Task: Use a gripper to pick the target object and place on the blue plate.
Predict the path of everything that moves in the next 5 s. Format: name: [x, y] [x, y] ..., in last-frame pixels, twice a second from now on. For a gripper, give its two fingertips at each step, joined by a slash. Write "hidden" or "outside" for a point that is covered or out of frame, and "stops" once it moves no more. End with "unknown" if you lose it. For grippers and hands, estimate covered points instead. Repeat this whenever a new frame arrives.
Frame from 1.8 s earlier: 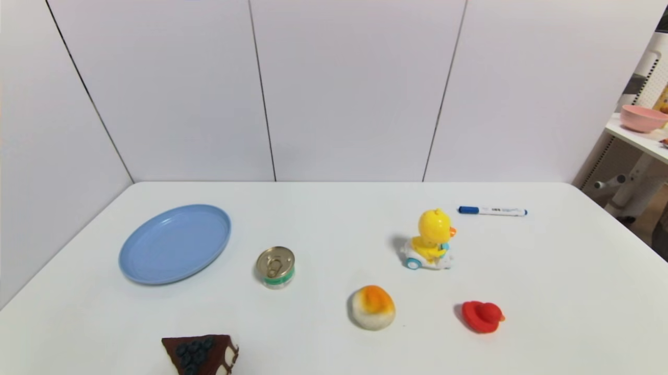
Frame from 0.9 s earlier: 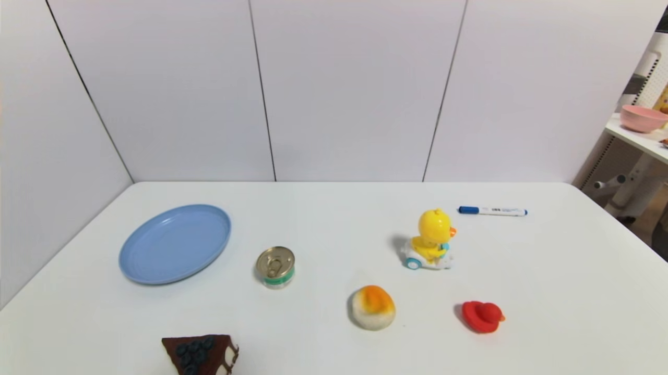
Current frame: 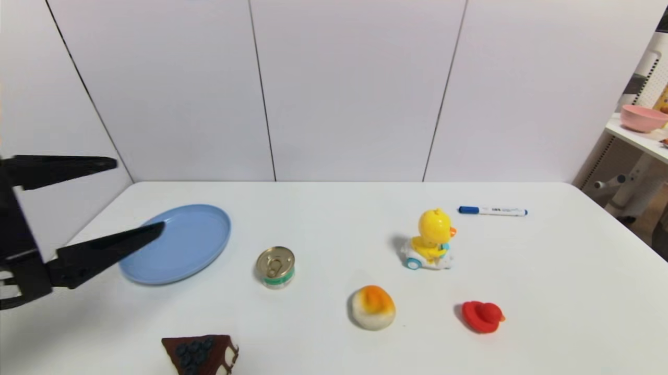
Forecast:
robot's left gripper: [122, 165]/[165, 225] [290, 202]/[308, 264] [359, 206]/[379, 253] [387, 213]/[410, 254] [400, 210]/[421, 251] [410, 211]/[430, 253] [419, 213]/[440, 256] [426, 216]/[447, 259] [430, 213]/[451, 255] [433, 213]/[454, 254] [438, 220]/[449, 243]

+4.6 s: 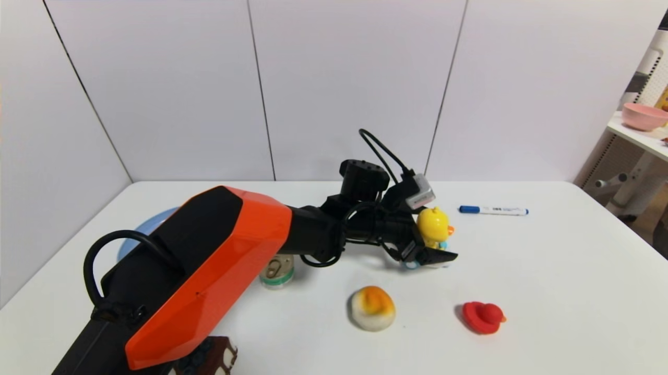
yellow duck toy on scooter: [429, 239] [434, 234] [439, 230] [430, 215] [392, 179] [300, 175] [216, 178] [185, 203] [173, 215] [205, 219] [223, 220]
robot's left gripper: [433, 213]/[455, 254] [439, 221]/[448, 240] [443, 225]/[447, 233] [444, 215]/[449, 223] [393, 175]/[398, 182] [280, 156]/[284, 161] [218, 173]/[223, 178] [187, 199]/[193, 204] [171, 210]/[178, 214] [169, 215]/[186, 228] [162, 220]/[188, 239]

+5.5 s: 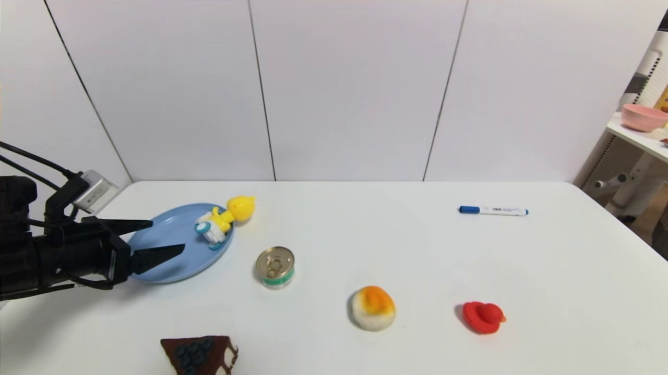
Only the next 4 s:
robot's left gripper: [151, 223]/[181, 246] [123, 213]/[162, 239] [70, 240]/[125, 272] [21, 317]/[94, 349] outside outside stops

